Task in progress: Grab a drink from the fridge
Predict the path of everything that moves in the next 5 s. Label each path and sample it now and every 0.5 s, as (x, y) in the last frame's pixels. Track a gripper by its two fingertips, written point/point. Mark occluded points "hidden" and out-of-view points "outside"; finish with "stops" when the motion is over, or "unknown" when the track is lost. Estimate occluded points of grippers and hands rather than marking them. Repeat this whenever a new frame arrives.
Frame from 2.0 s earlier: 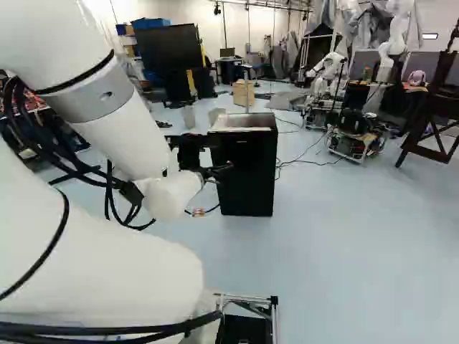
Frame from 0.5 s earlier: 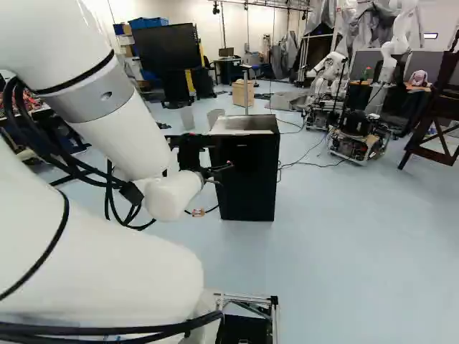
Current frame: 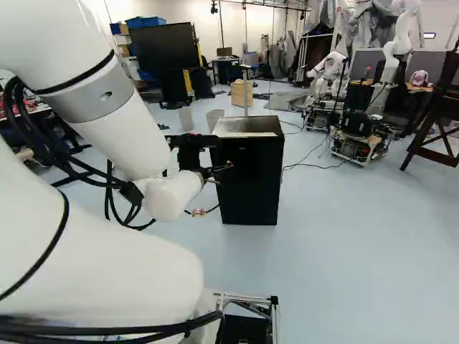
black mini fridge door: (248, 181) (253, 185) (259, 188) (265, 191) (271, 194) stops
black gripper with orange fingertips: (231, 163)/(194, 161) (231, 163)/(194, 161) (231, 163)/(194, 161) (231, 163)/(194, 161) (231, 163)/(194, 161) (231, 163)/(194, 159) (230, 160)/(195, 154) (230, 159)/(197, 149) (229, 161)/(200, 148) (230, 164)/(204, 152) (230, 168)/(208, 155)

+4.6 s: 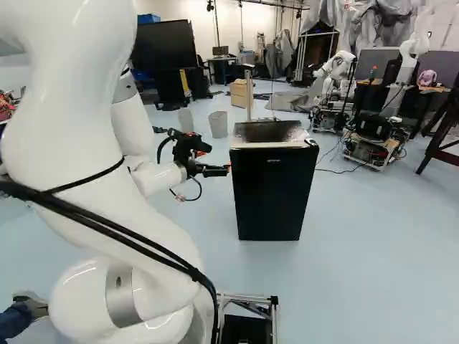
black gripper with orange fingertips: (230, 165)/(205, 153) (230, 168)/(209, 156) (229, 171)/(211, 157) (228, 171)/(212, 157) (230, 169)/(215, 155) (235, 169)/(220, 154) (238, 169)/(224, 154) (241, 168)/(226, 153) (242, 167)/(228, 152) stops

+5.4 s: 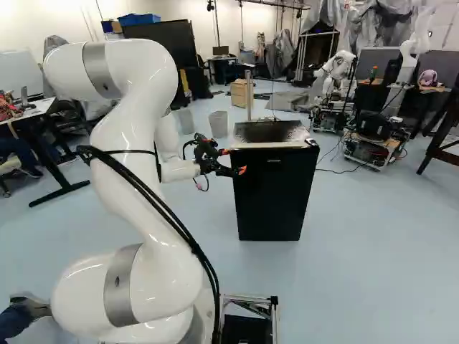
black mini fridge door: (272, 194) (273, 198) (275, 204) (276, 207) (277, 208) (278, 210) (281, 212) (285, 215) (290, 217) (296, 220) (307, 222)
black gripper with orange fingertips: (247, 167)/(233, 151) (249, 172)/(234, 156) (249, 179)/(234, 163) (252, 185)/(238, 168) (260, 190)/(243, 173) (269, 193)/(251, 175) (278, 197)/(261, 176) (290, 205)/(274, 181) (301, 213)/(287, 186) (314, 220)/(300, 190) (330, 226)/(317, 193)

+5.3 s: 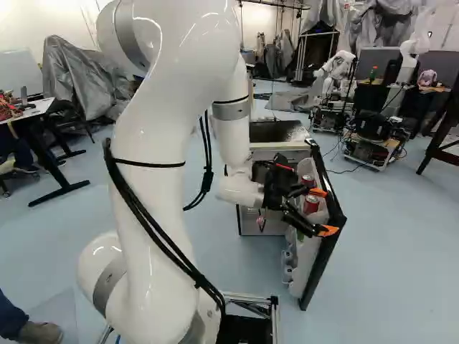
black mini fridge door: (313, 223) (325, 224) (334, 223) (337, 223) stops
black gripper with orange fingertips: (339, 229)/(327, 194) (355, 232)/(345, 196) (370, 235)/(361, 198) (366, 228)/(352, 193) (357, 219)/(337, 187) (349, 211)/(322, 181) (324, 201)/(293, 177) (304, 194)/(268, 177) (288, 191)/(251, 179) (278, 190)/(243, 181) (275, 190)/(241, 182)

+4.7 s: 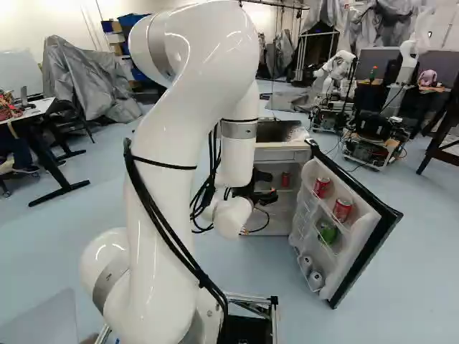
black gripper with orange fingertips: (275, 189)/(240, 181) (275, 190)/(241, 183) (276, 192)/(244, 185) (279, 194)/(249, 187) (281, 195)/(253, 188) (283, 196)/(257, 189) (286, 198)/(261, 190) (287, 198)/(263, 190) (288, 196)/(265, 187) (288, 194)/(266, 185) (289, 192)/(268, 183)

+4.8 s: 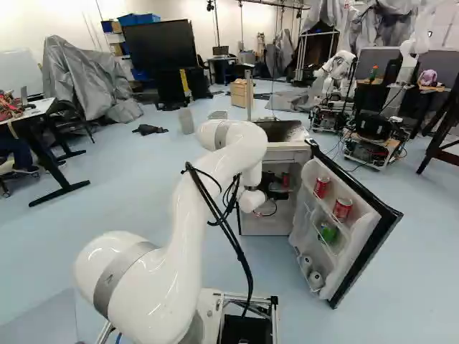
black gripper with orange fingertips: (288, 193)/(267, 184) (290, 191)/(269, 182) (292, 190)/(272, 181) (293, 190)/(274, 181) (294, 189)/(274, 180) (293, 186)/(273, 179) (293, 185)/(274, 178) (294, 185)/(275, 178) (295, 184)/(276, 178) (297, 183)/(279, 177) (294, 181)/(281, 177)

